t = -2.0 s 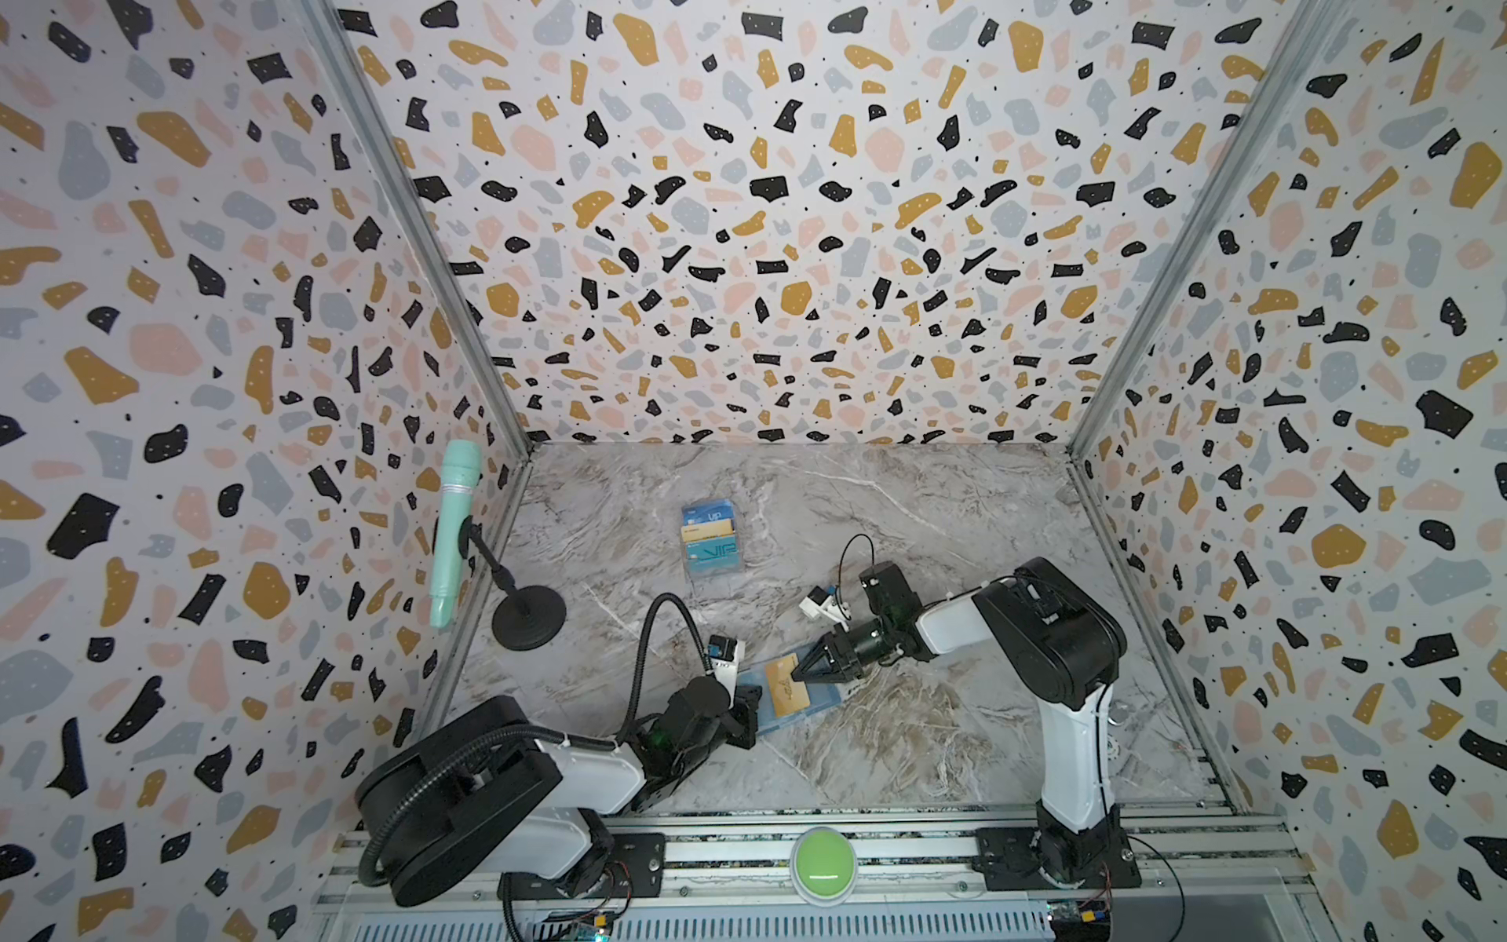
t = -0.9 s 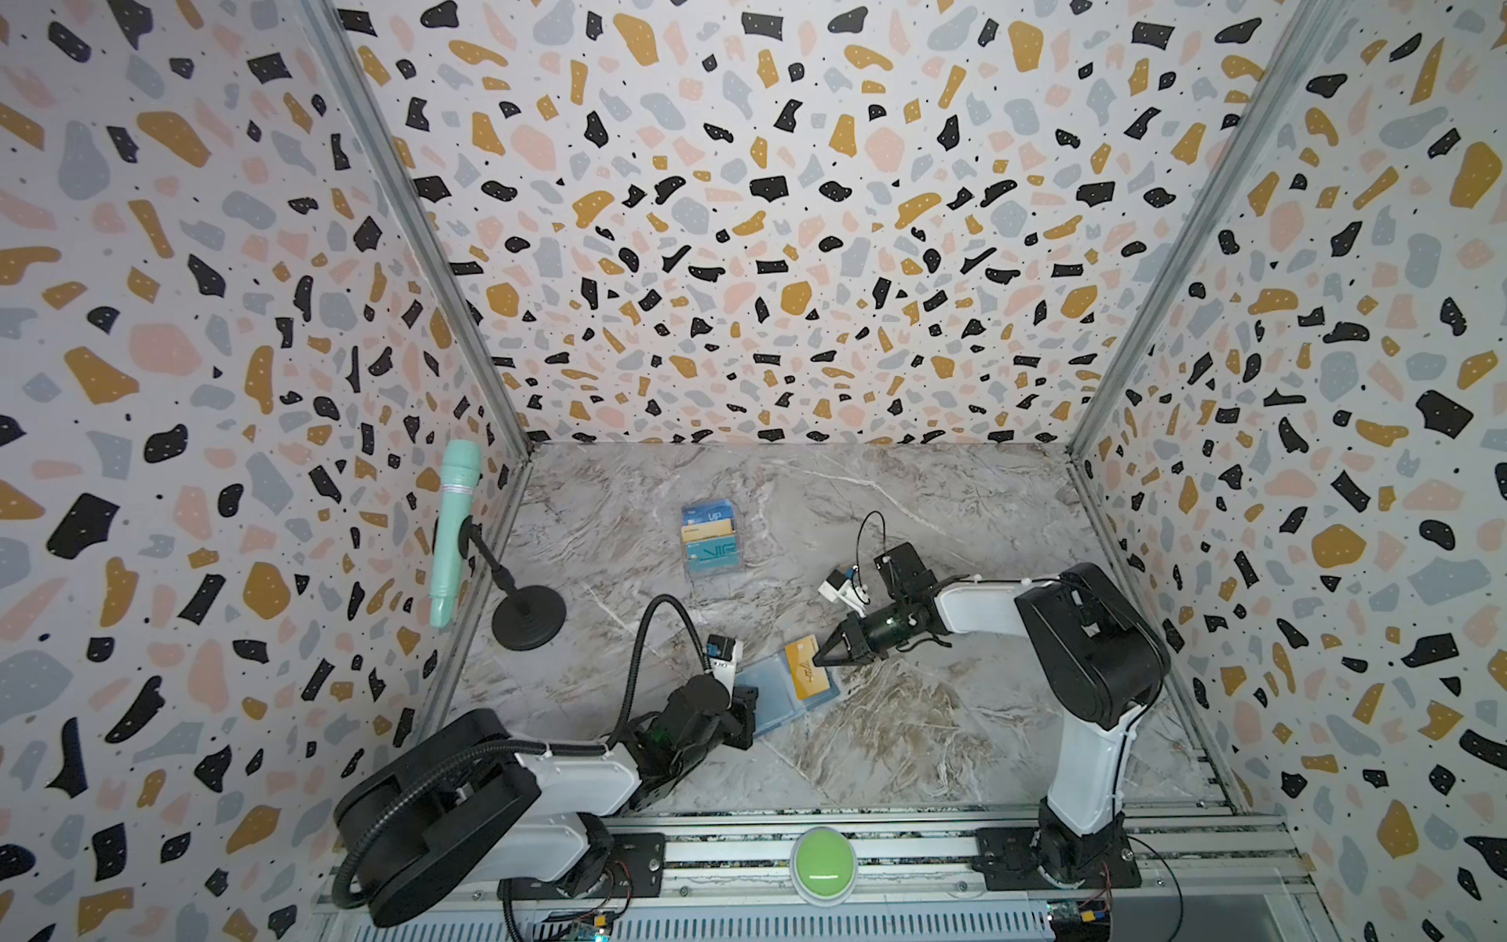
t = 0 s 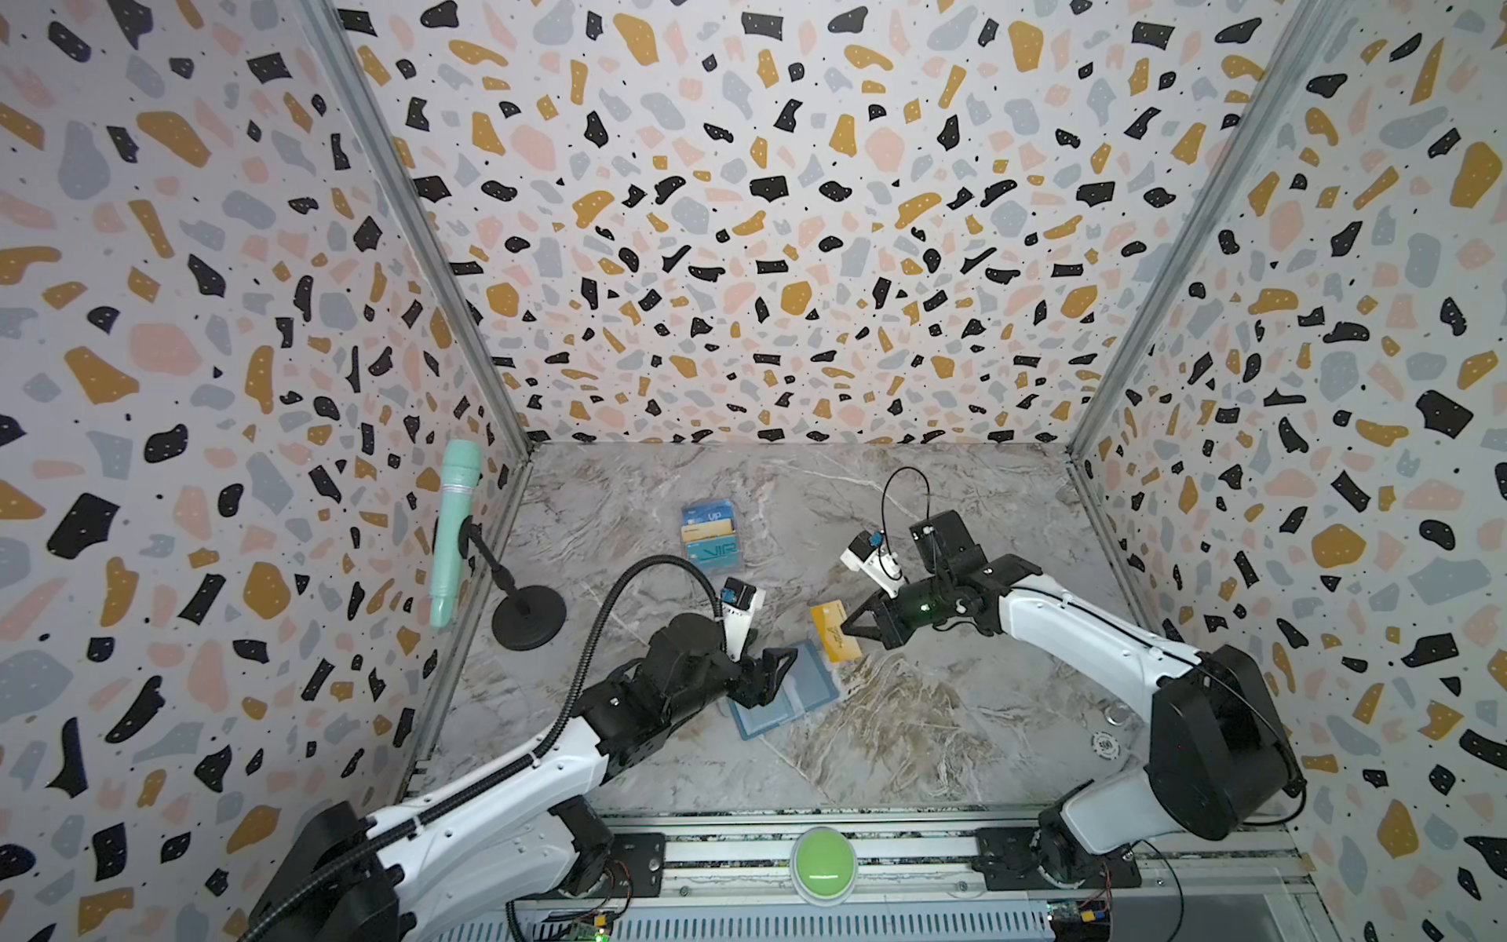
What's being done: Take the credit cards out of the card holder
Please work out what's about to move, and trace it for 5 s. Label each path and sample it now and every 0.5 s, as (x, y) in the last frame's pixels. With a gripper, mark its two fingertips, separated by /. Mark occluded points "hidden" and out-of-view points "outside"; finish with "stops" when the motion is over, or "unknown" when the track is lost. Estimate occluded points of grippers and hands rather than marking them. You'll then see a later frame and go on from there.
yellow credit card: (834, 631) (815, 658) (803, 673) (796, 676) (796, 674) (803, 640) (799, 592) (793, 573) (788, 572) (790, 584) (808, 641)
robot's left gripper: (758, 633)/(795, 653) (766, 598)/(796, 633) (774, 634)/(787, 659) (788, 659)/(792, 670) (789, 660)/(789, 661) (791, 632)/(792, 632) (777, 562)/(777, 562) (769, 566)/(769, 566) (766, 568)/(766, 568) (758, 563)/(774, 571) (771, 578)/(791, 599)
robot's right gripper: (843, 629)/(843, 629) (824, 658)/(824, 658) (814, 670)/(814, 670) (804, 665)/(804, 664) (804, 667)/(804, 667) (845, 637)/(849, 611) (844, 629)/(842, 605) (826, 598)/(822, 579) (815, 587)/(814, 584) (820, 583)/(820, 583) (836, 643)/(836, 643)

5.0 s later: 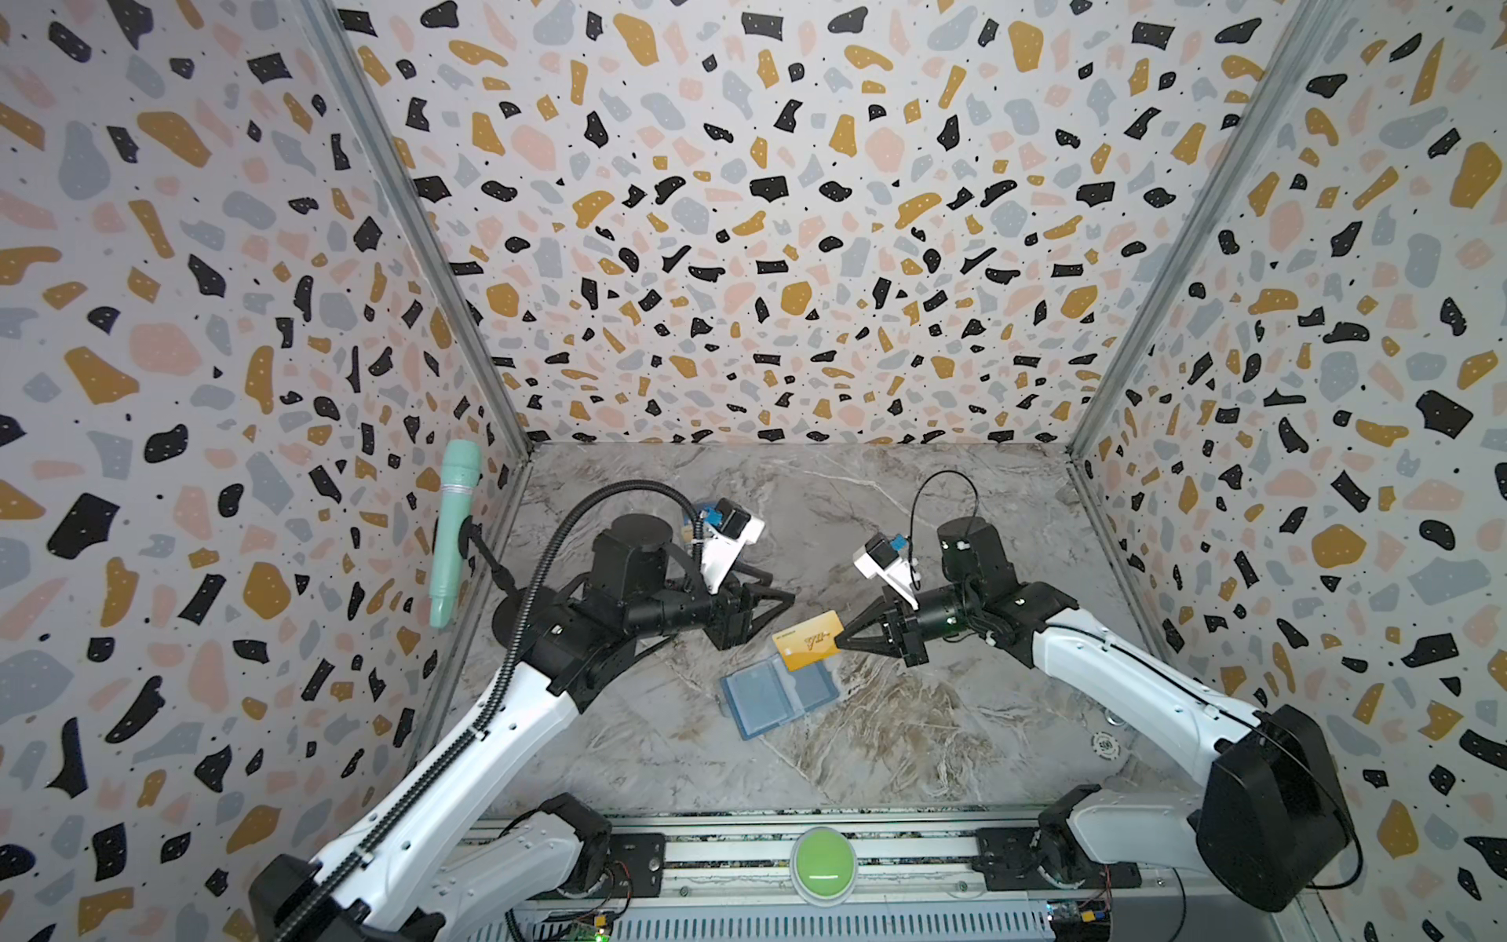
yellow credit card: (808, 641) (798, 658) (796, 660) (796, 659) (788, 645) (779, 627) (751, 564) (713, 515) (711, 521) stops
robot's left gripper: (772, 578)/(791, 599) (783, 629)/(792, 645) (787, 641)/(792, 653) (786, 642)/(791, 651) (792, 650)/(793, 651) (785, 637)/(786, 638) (749, 555)/(749, 556) (711, 535)/(711, 536) (714, 525)/(714, 526) stops
robot's right gripper: (836, 643)/(836, 643) (824, 652)/(824, 652) (821, 657)/(821, 657) (821, 657)/(821, 657) (819, 655)/(819, 655) (826, 643)/(827, 614) (846, 620)/(866, 592) stops

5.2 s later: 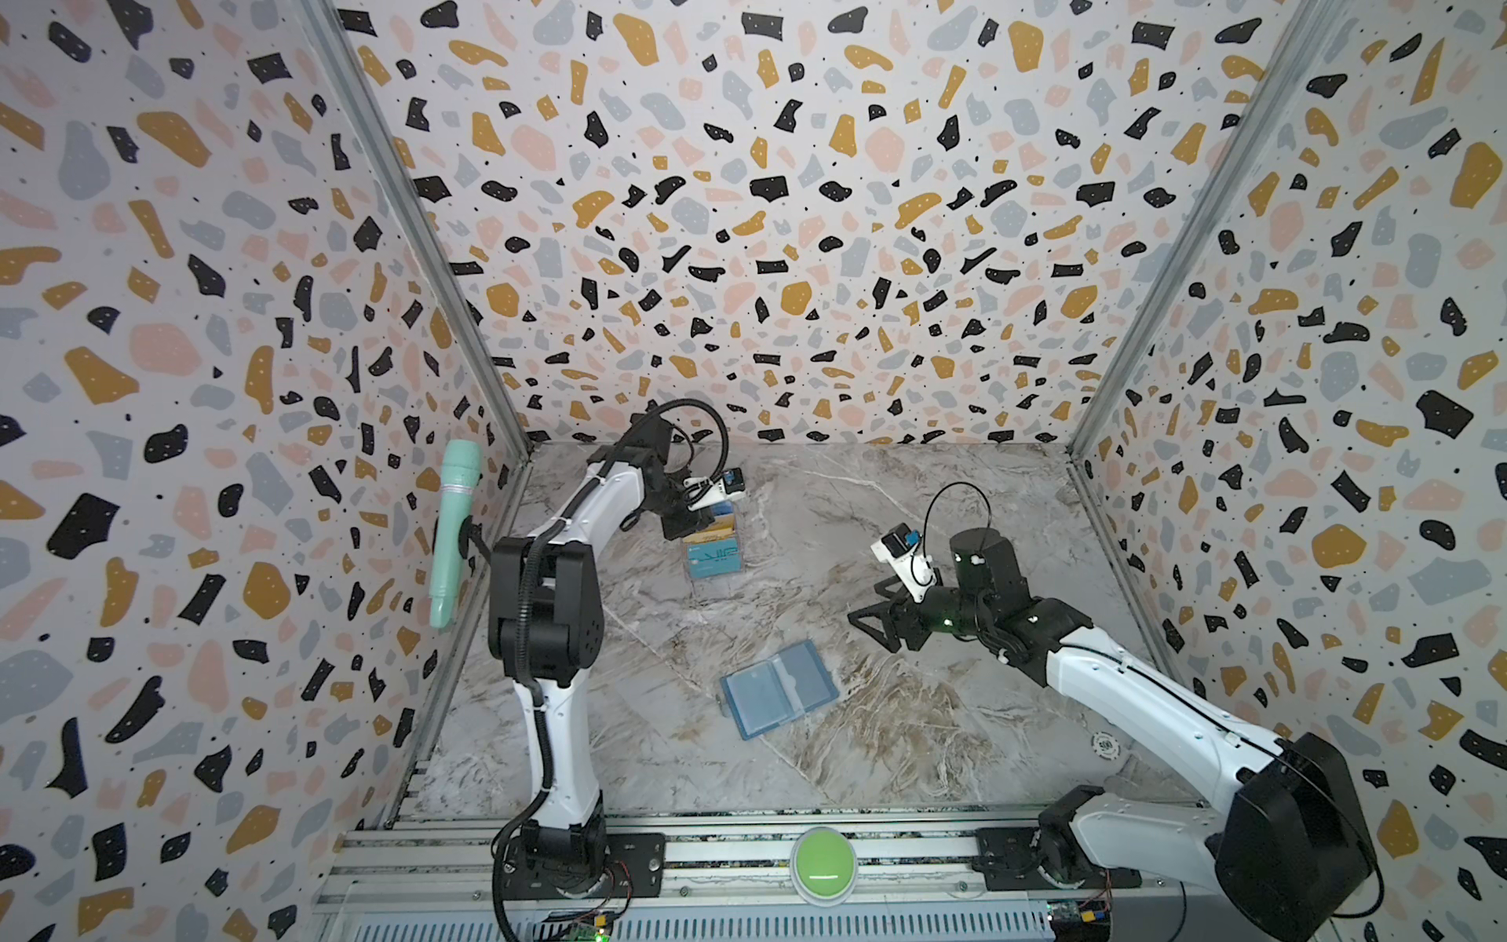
robot's left gripper: (713, 520)/(713, 521) (711, 528)/(711, 528) (711, 518)/(714, 529) (693, 464)/(718, 488) (656, 509)/(694, 519) (685, 610)/(720, 611) (707, 673)/(726, 672) (695, 701)/(710, 700) stops
robot's right gripper: (850, 617)/(875, 591) (850, 618)/(876, 592) (850, 618)/(876, 592) (850, 618)/(876, 593) (821, 650)/(851, 623) (765, 698)/(796, 664) (757, 690)/(792, 659) (755, 692)/(791, 660) (748, 701)/(781, 670) (761, 687)/(789, 662) (786, 677)/(809, 659)

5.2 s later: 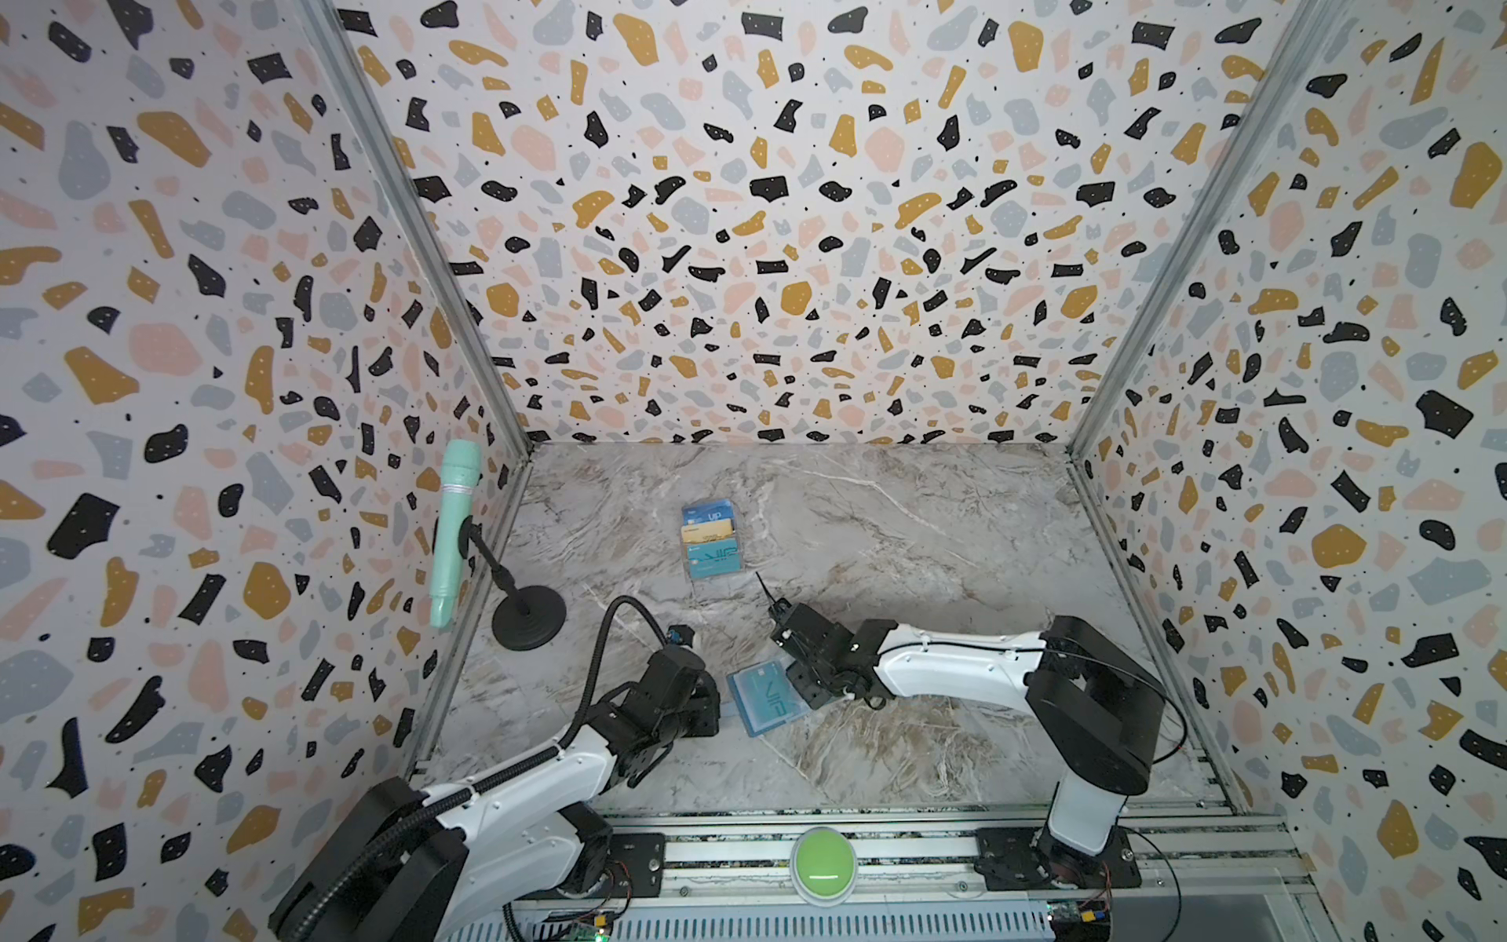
robot's left gripper: (703, 699)/(717, 698) (720, 674)/(734, 675) (747, 684)/(755, 686) (749, 701)/(751, 702) (755, 696)/(757, 697) (756, 694)/(758, 695) (753, 694)/(754, 695) (744, 698)/(746, 699) stops
robot's right gripper: (802, 672)/(823, 656) (825, 656)/(847, 641) (801, 659)/(822, 646) (780, 685)/(800, 675) (773, 687)/(791, 680) (770, 687)/(785, 682) (768, 688)/(781, 683) (765, 687)/(776, 684) stops

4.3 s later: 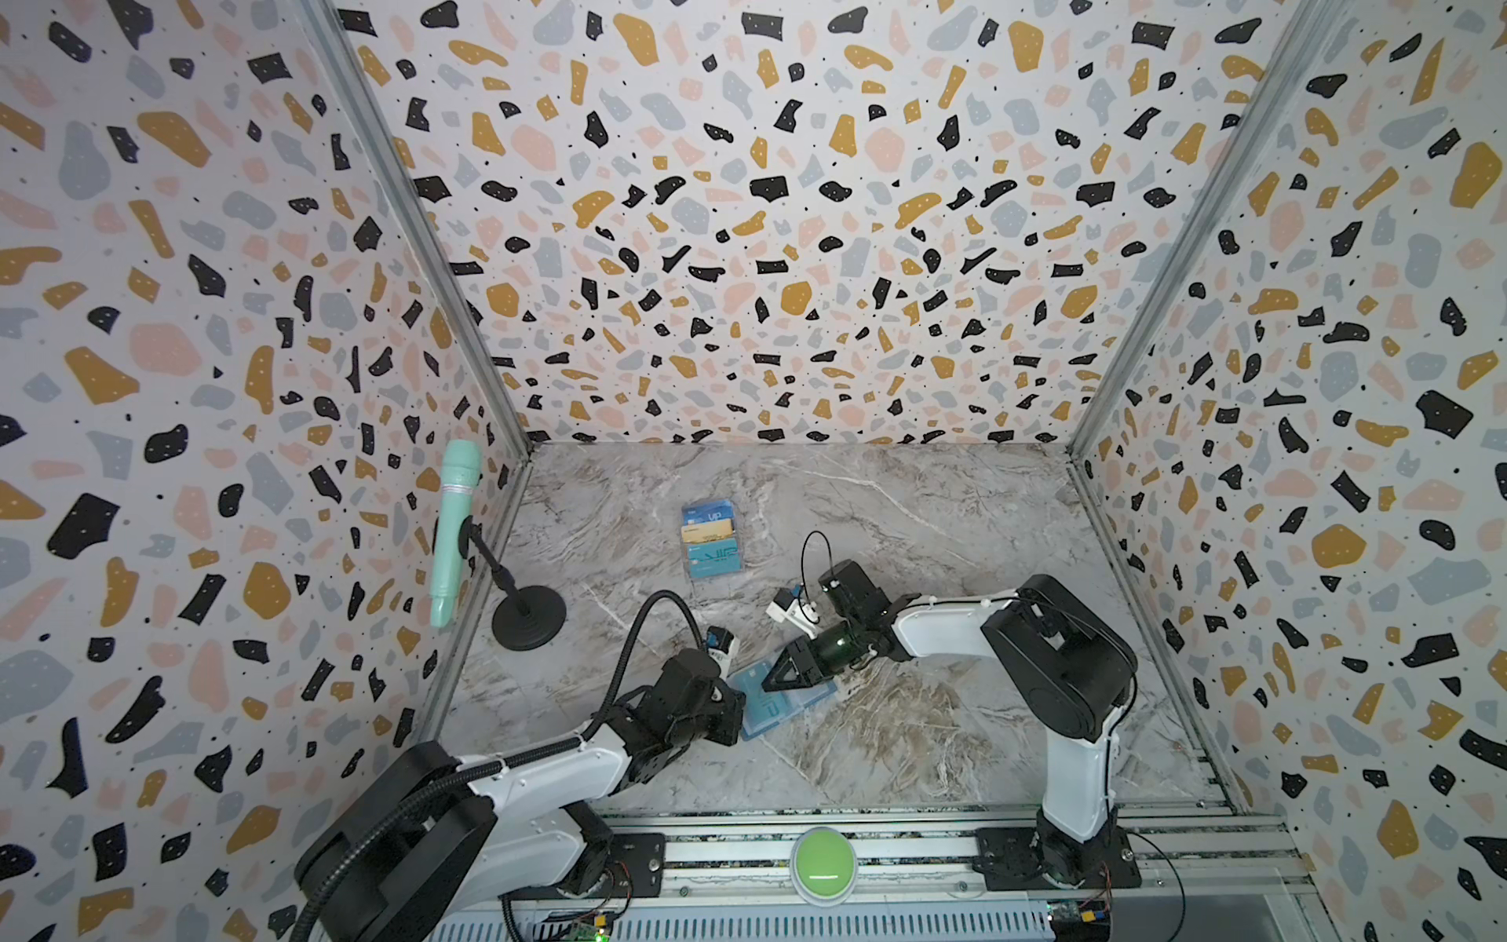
teal credit card: (756, 697) (751, 699) (749, 699) (749, 699) (748, 699) (746, 699) (747, 699) (750, 699) (762, 694) (775, 689) (787, 680)

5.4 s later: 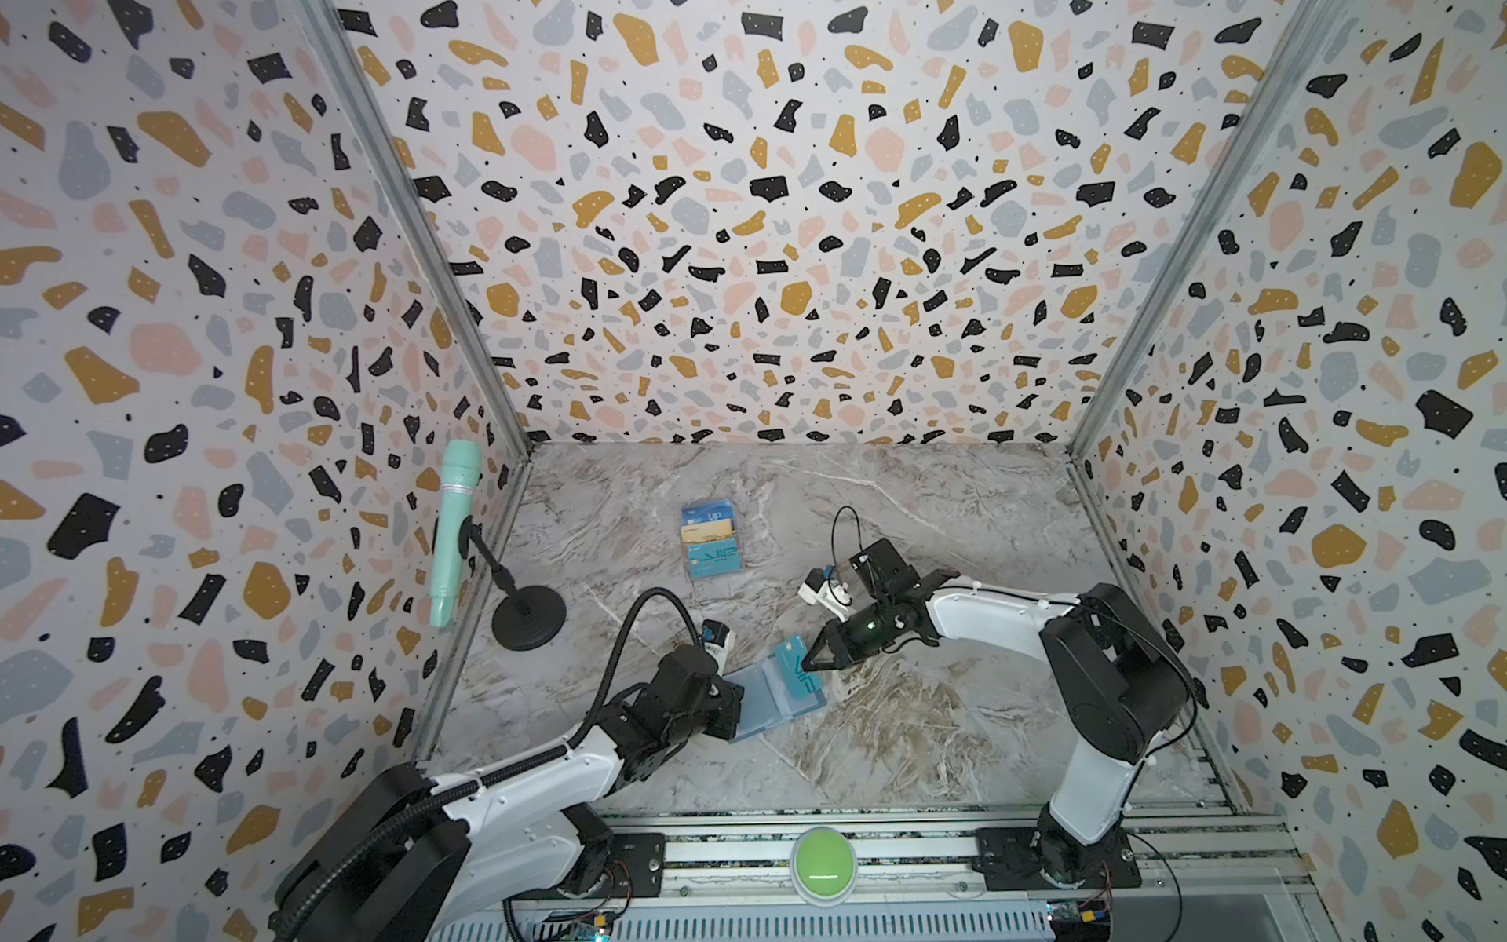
teal credit card: (798, 666) (814, 662) (829, 657) (827, 661) (823, 667) (819, 634) (818, 580) (815, 577) (812, 575) (836, 568) (838, 624)
robot's left gripper: (736, 690)/(742, 692) (752, 622)/(781, 637) (793, 610)/(811, 633) (797, 630)/(807, 650) (806, 658)/(807, 661) (807, 643)/(807, 644) (799, 585)/(800, 585) (796, 579)/(796, 579) (794, 581)/(794, 581) (779, 553)/(801, 582) (798, 594)/(807, 627)
robot's right gripper: (805, 663)/(806, 662) (825, 635)/(825, 635) (837, 658)/(837, 657) (831, 661)/(831, 660) (826, 668)/(826, 668) (833, 658)/(844, 627) (841, 641)/(847, 607) (836, 612)/(836, 591) (832, 589)/(832, 587) (858, 584)/(858, 584) (859, 634)/(859, 634)

